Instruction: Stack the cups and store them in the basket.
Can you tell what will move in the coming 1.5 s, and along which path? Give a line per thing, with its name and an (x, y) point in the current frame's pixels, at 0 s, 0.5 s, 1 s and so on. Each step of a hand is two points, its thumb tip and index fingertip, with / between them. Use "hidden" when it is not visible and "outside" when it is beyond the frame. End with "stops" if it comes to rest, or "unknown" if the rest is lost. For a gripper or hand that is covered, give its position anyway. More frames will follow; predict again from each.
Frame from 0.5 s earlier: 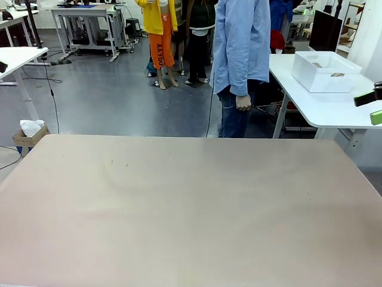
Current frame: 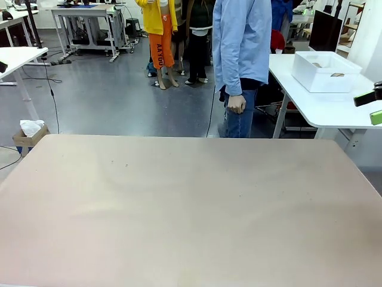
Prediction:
human hand: (229, 109)/(233, 111) (231, 114)/(234, 116) (240, 111)/(243, 113) (253, 108)/(257, 109)

